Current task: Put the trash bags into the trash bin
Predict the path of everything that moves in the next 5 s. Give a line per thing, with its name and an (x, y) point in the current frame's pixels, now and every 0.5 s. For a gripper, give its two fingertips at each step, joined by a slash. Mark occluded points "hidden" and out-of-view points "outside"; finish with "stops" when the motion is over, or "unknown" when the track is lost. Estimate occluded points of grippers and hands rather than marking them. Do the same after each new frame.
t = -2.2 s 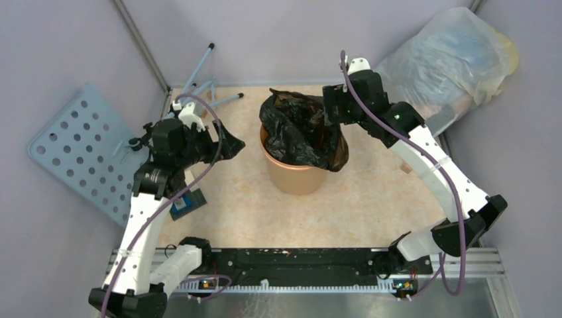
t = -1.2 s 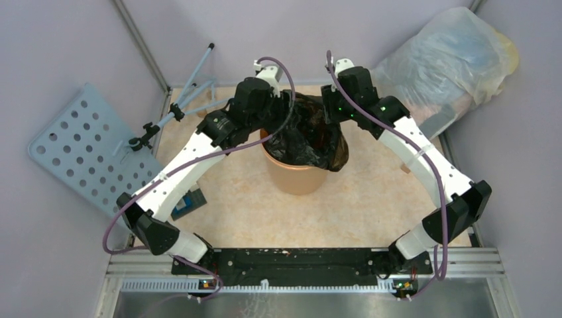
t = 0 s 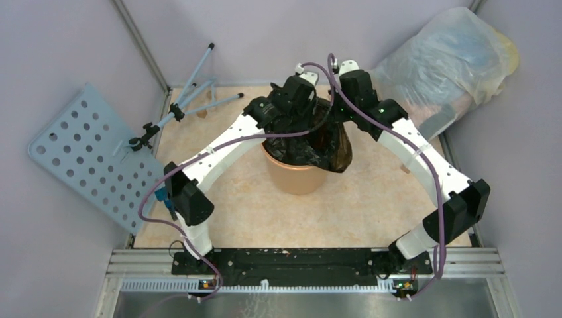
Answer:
robot's left gripper: (299, 121)/(309, 123) (297, 124)/(305, 127) (273, 137)/(277, 138) (238, 145)/(241, 146) (237, 122)/(266, 125) (255, 115)/(282, 118) (241, 124)/(259, 127) (225, 143)/(241, 144) (232, 149)/(252, 149) (233, 140)/(256, 139) (226, 135)/(251, 134)
robot's right gripper: (336, 110)/(337, 109) (346, 108)/(347, 108) (345, 109)/(346, 109) (342, 115)/(343, 115) (341, 115)/(343, 115) (341, 115)/(343, 115) (341, 115)/(344, 114) (340, 116)/(345, 116) (339, 117)/(349, 116) (345, 109)/(366, 108) (344, 120)/(370, 123)

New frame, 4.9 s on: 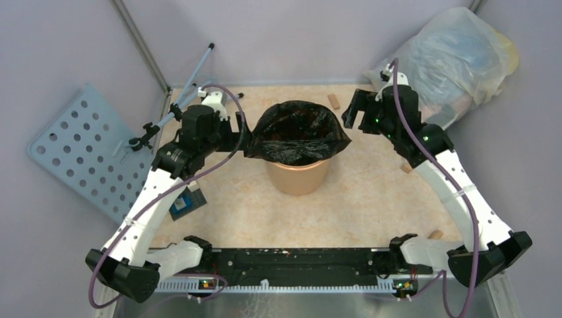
robot's left gripper: (227, 137)/(252, 136) (223, 125)/(249, 128) (246, 101)/(269, 108) (266, 99)/(279, 109) (271, 101)/(282, 110) (277, 107)/(282, 112) (280, 110)/(280, 110) (273, 108)/(273, 108) (274, 106)/(274, 106) (274, 106)/(274, 106) (271, 110)/(271, 110)
robot's right gripper: (344, 115)/(370, 119) (343, 125)/(369, 126) (330, 125)/(348, 118) (295, 141)/(302, 132) (296, 143)/(305, 130) (297, 143)/(299, 140) (300, 142)/(300, 142) (305, 158)/(305, 157) (311, 162)/(311, 162) (309, 148)/(309, 147) (315, 167)/(315, 166)

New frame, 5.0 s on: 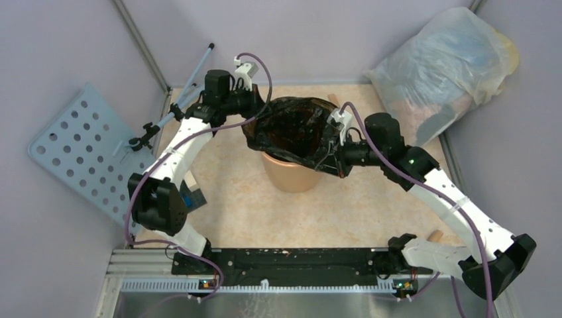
robot's left gripper: (271, 110)/(271, 110) (272, 110)/(272, 110) (273, 102)/(273, 102) (263, 94)/(263, 94) (266, 107)/(266, 107) (265, 112)/(267, 112) (240, 95)/(252, 92) (235, 135)/(247, 130) (245, 149)/(254, 143) (254, 151)/(256, 150) (256, 163)/(256, 163)
robot's right gripper: (315, 167)/(315, 167) (316, 174)/(317, 173) (314, 173)/(315, 172) (311, 178)/(312, 176) (311, 184)/(312, 182) (311, 182)/(320, 173) (328, 147)/(341, 139) (319, 126)/(332, 121) (322, 118)/(331, 115) (327, 117)/(328, 117) (340, 109)/(340, 109)

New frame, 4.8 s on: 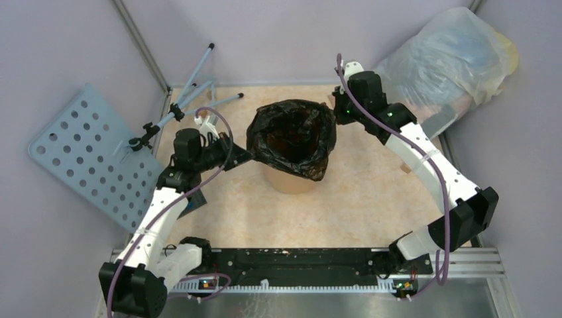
robot's left gripper: (255, 156)/(255, 156) (257, 169)/(257, 169) (257, 170)/(257, 170) (256, 173)/(256, 173) (250, 172)/(251, 172) (245, 170)/(247, 169) (242, 164)/(256, 161) (242, 168)/(256, 164) (246, 165)/(257, 161) stops
robot's right gripper: (335, 112)/(335, 111) (337, 118)/(338, 118) (336, 132)/(337, 132) (335, 137)/(336, 137) (343, 132)/(352, 131) (346, 147)/(355, 147) (337, 159)/(357, 165) (337, 162)/(349, 169) (324, 164)/(335, 171) (330, 160)/(338, 166) (323, 160)/(330, 164)

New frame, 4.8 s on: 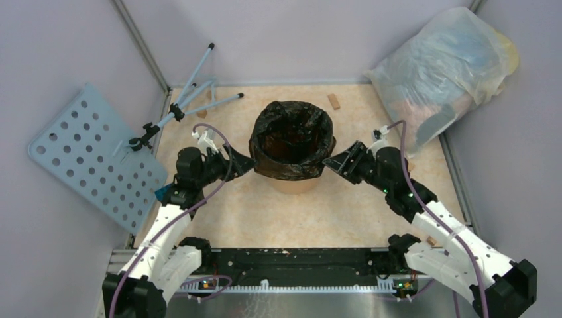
robot's left gripper: (247, 165)/(257, 161) (247, 165)/(257, 161) (247, 166)/(258, 162) (244, 165)/(256, 161) (244, 160)/(255, 156) (247, 155)/(254, 152) (248, 152)/(253, 150) (250, 152)/(253, 151) (251, 159)/(254, 158) (238, 156)/(245, 153) (244, 158)/(251, 154)
robot's right gripper: (324, 160)/(331, 166) (325, 160)/(328, 163) (328, 176)/(332, 179) (332, 173)/(340, 178) (325, 173)/(333, 176) (318, 171)/(330, 173) (311, 172)/(322, 174) (309, 171)/(318, 174) (310, 183)/(324, 186) (333, 170)/(351, 174) (340, 142)/(352, 149)

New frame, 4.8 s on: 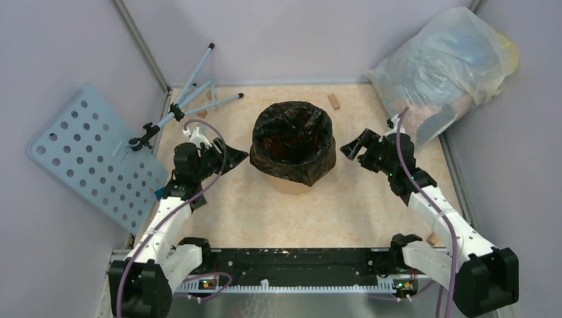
robot's left gripper: (241, 157)/(247, 153) (250, 164)/(255, 160) (254, 162)/(254, 162) (248, 165)/(251, 163) (233, 153)/(241, 150) (227, 144)/(238, 143) (229, 146)/(243, 145) (232, 142)/(246, 141) (234, 139)/(248, 138) (237, 138)/(249, 137) (242, 140)/(251, 138)
robot's right gripper: (342, 148)/(358, 156) (333, 140)/(341, 147) (333, 146)/(333, 146) (338, 145)/(344, 149) (345, 105)/(346, 105) (301, 124)/(301, 124) (295, 131)/(295, 130) (293, 151)/(294, 150) (298, 166)/(298, 166) (301, 174)/(302, 174) (302, 174)/(302, 174)

